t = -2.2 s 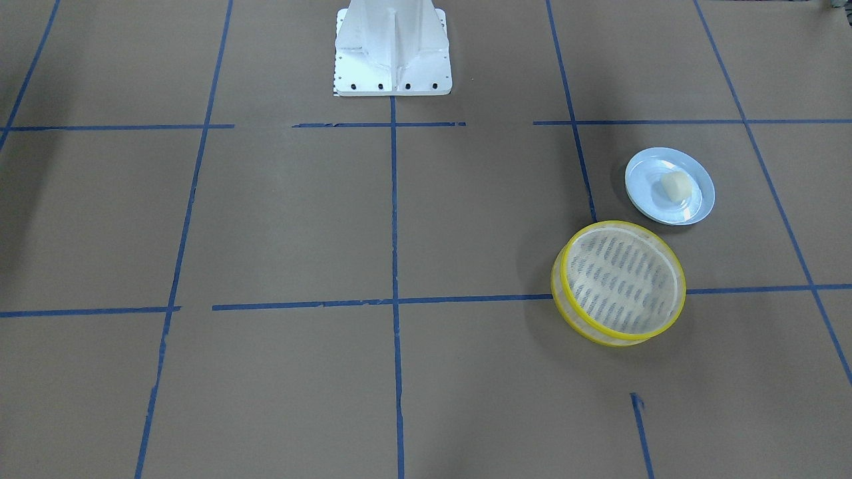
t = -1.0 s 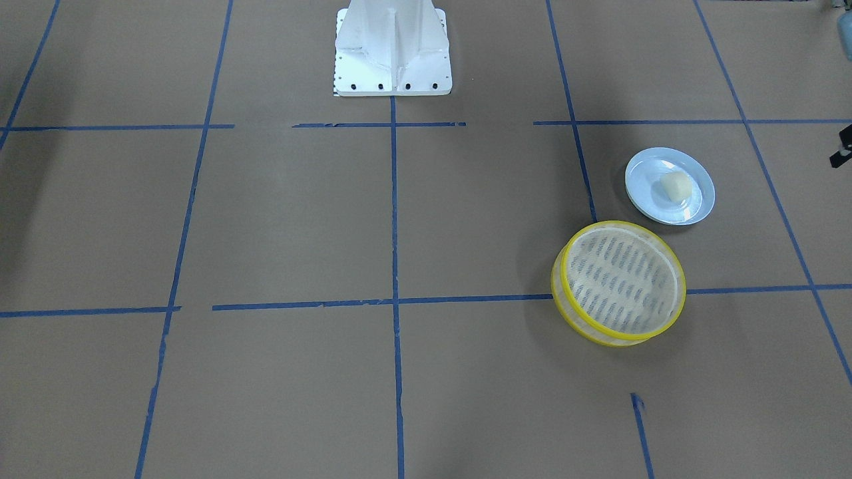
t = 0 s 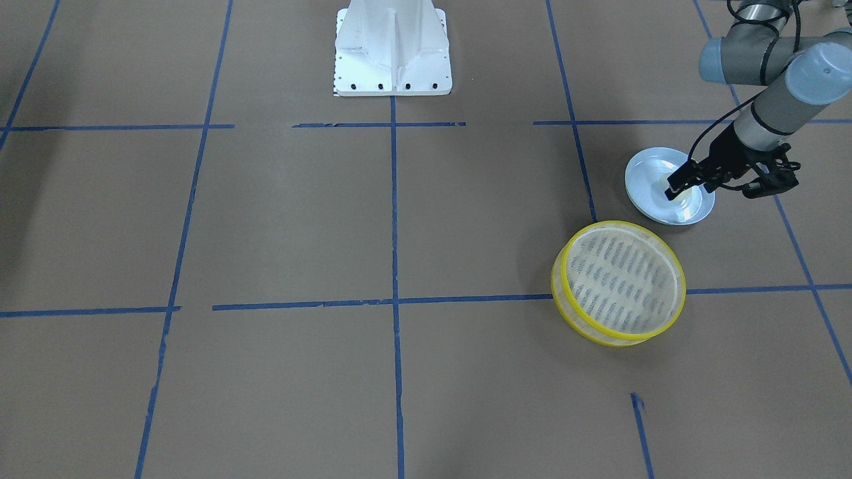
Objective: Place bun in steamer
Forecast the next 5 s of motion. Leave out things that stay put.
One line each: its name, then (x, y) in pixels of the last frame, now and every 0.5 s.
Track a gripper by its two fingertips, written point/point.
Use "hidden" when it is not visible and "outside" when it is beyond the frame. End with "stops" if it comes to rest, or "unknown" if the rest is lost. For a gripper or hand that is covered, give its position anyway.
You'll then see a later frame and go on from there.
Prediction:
white bun: (676, 186) (676, 186) (676, 186) (675, 186) (673, 186) (671, 186) (656, 208) (644, 229) (635, 249) (627, 270) (622, 278)
robot's left gripper: (705, 191)/(669, 197) (691, 189)/(655, 196) (688, 184)/(654, 191) (682, 184)/(656, 189) (675, 185)/(658, 188) (668, 182)/(652, 185) (649, 188)/(633, 189) (640, 244)/(624, 247) (632, 271)/(617, 275) (626, 272)/(609, 276) (623, 273)/(601, 278)

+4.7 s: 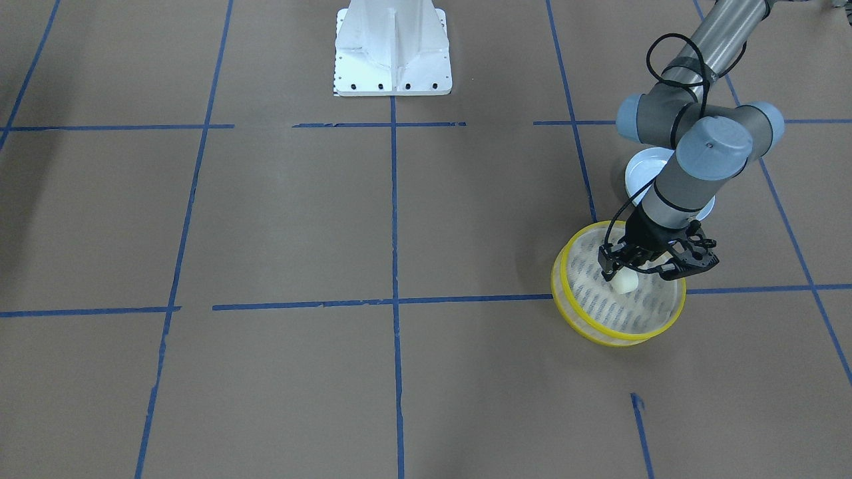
robot's left gripper: (625, 273)/(606, 277) (623, 273)/(600, 278) (657, 263)/(613, 273) (790, 232)/(733, 230) outside outside outside outside outside outside outside

